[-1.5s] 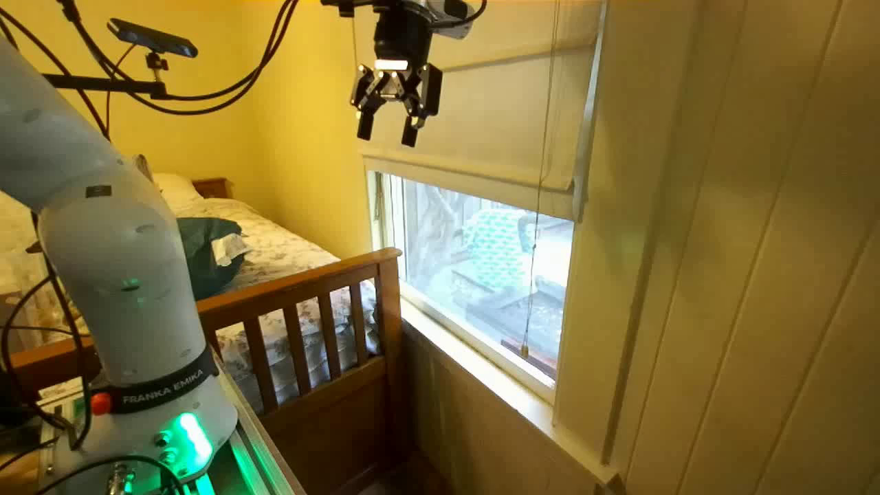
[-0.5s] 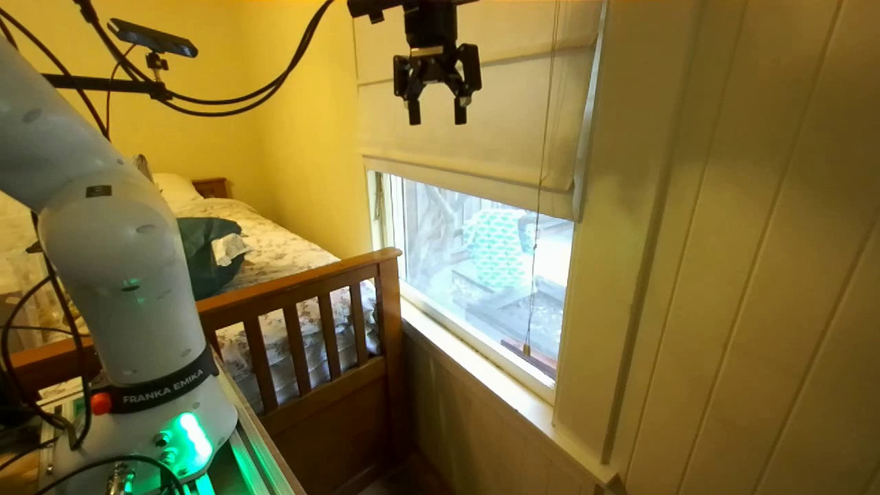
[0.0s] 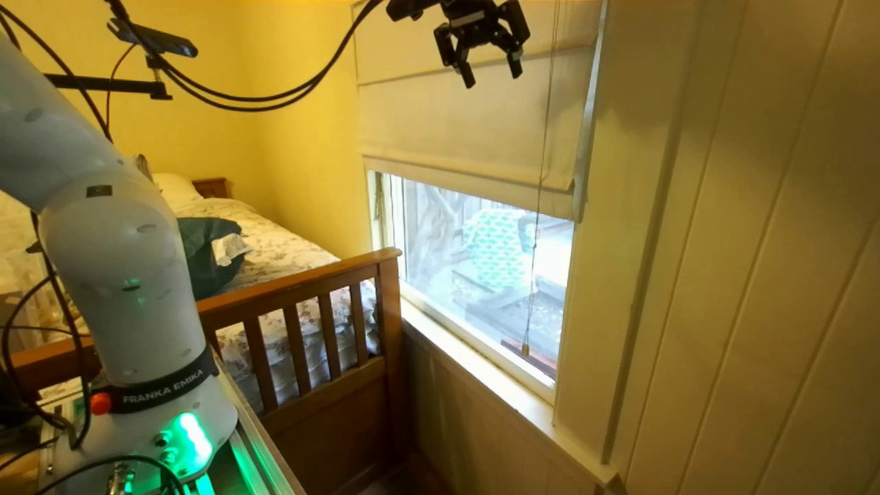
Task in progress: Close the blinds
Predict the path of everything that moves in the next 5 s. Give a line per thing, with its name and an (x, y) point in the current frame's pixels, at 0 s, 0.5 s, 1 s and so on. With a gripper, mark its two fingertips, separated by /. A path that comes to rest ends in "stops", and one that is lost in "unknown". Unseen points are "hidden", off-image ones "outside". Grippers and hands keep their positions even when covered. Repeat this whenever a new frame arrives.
pull cord with tassels: (540, 182) (540, 182) (540, 182) (540, 182) (538, 181) (526, 177) (474, 164) (417, 148) (415, 143) (418, 125) (438, 116)
black two-finger gripper: (470, 87)/(517, 77) (484, 83)/(531, 75) (499, 79)/(544, 73) (526, 82)/(559, 78) (541, 80)/(554, 79) (533, 78)/(538, 76) (474, 74)/(479, 72) (424, 58)/(429, 57) (412, 69)/(417, 68) (418, 25)/(423, 23) outside

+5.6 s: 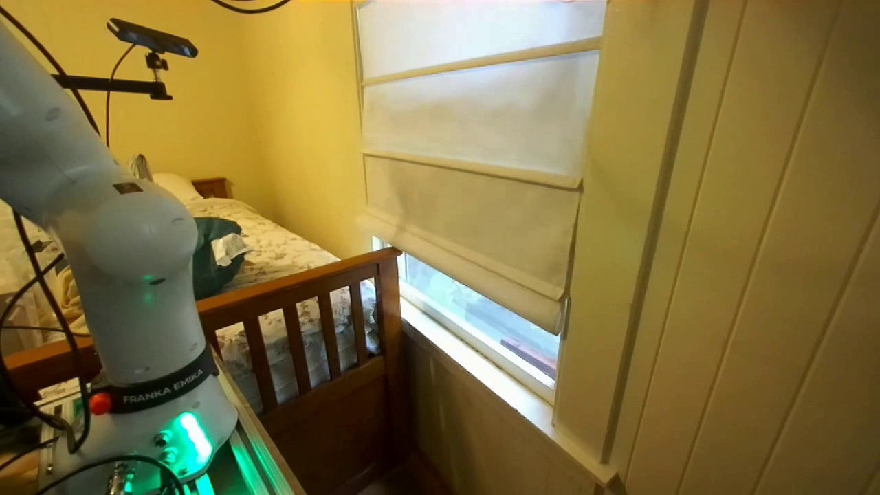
pull cord with tassels: hidden (533, 53) (563, 59) (564, 60) (562, 60) (561, 60) (526, 58) (489, 55) (453, 51) (425, 54) (425, 47)
black two-finger gripper: outside outside outside outside outside (536, 8)/(573, 0) (511, 8)/(537, 2) (483, 8)/(498, 5) (453, 11)/(459, 9) (425, 23)/(430, 22) (418, 18)/(424, 16)

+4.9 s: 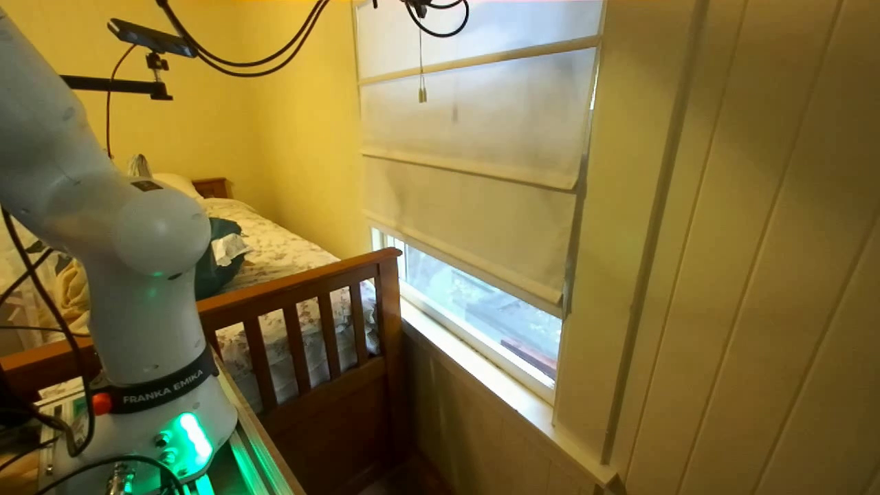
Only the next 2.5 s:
white fabric blind: (476, 139) (476, 154) (474, 161) (476, 175) stops
pull cord with tassels: (421, 51) (453, 23) hidden hidden hidden hidden
black two-finger gripper: (418, 18)/(424, 16) outside outside outside (463, 11)/(514, 1) (457, 55)/(501, 52)

